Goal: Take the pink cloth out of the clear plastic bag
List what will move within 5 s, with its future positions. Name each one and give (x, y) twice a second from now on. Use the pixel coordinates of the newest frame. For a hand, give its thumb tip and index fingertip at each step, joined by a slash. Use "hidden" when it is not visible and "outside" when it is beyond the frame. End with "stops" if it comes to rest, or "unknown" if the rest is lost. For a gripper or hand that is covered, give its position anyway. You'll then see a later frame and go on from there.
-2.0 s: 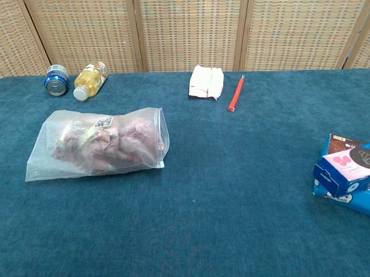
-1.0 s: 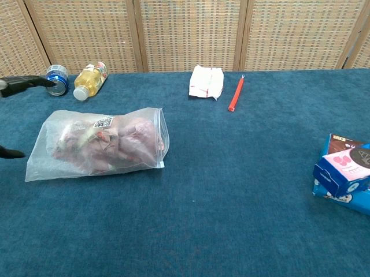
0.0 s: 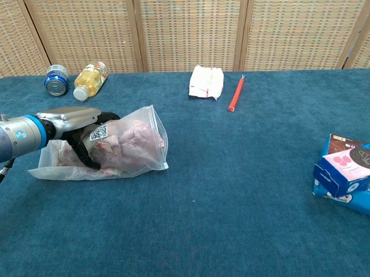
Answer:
clear plastic bag: (104, 147) (113, 116) (156, 74) (216, 52) (233, 48) (245, 43) (251, 37) (260, 39) (264, 39) (267, 36) (266, 33)
pink floral cloth: (111, 147) (119, 112) (163, 68) (223, 45) (239, 41) (253, 34) (259, 28) (266, 31) (269, 32) (270, 28) (269, 25)
left robot hand: (99, 167)/(121, 123) (114, 131)/(119, 88) (154, 95)/(155, 40) (208, 74)/(212, 13) (223, 69)/(227, 8) (235, 63)/(238, 1) (238, 56)/(241, 0) (246, 57)/(248, 0) (249, 57)/(251, 0) (253, 51)/(254, 0) (253, 47)/(253, 0)
right robot hand: outside outside outside outside outside outside outside outside (310, 2)/(318, 0) (302, 5)/(309, 0) outside

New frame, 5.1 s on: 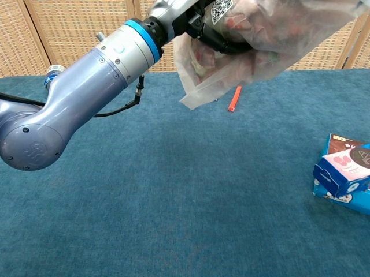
clear plastic bag: (266, 32) (262, 33) (245, 29) (275, 68) (276, 67) (284, 80) (279, 69) (275, 56) (272, 60) (269, 63) (270, 63)
pink floral cloth: (269, 25) (267, 26) (254, 24) (281, 55) (281, 54) (289, 63) (284, 55) (280, 43) (277, 47) (273, 49) (272, 50)
left robot hand: (253, 46)/(253, 0) (250, 48)/(250, 0) (226, 38)/(228, 0) (191, 63)/(195, 0) (174, 78)/(193, 5) (155, 125)/(177, 84) (157, 148)/(183, 107) (154, 170)/(178, 124) (167, 165)/(184, 118) (190, 165)/(200, 117) (194, 151)/(199, 117)

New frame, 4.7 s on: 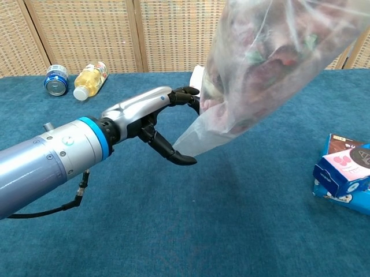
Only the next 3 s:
clear plastic bag: (272, 63) (269, 63) (265, 61) (247, 64) (141, 75) (56, 89) (44, 98)
pink floral cloth: (275, 50) (271, 50) (265, 49) (249, 54) (241, 63) (245, 81) (257, 98)
left robot hand: (196, 162)/(203, 117) (193, 145)/(196, 118) (186, 128)/(190, 111) (164, 111)/(167, 96) (69, 72)/(69, 63) (2, 46)/(0, 40) outside
right robot hand: outside outside outside outside outside (313, 28)/(316, 10) (319, 36)/(321, 14)

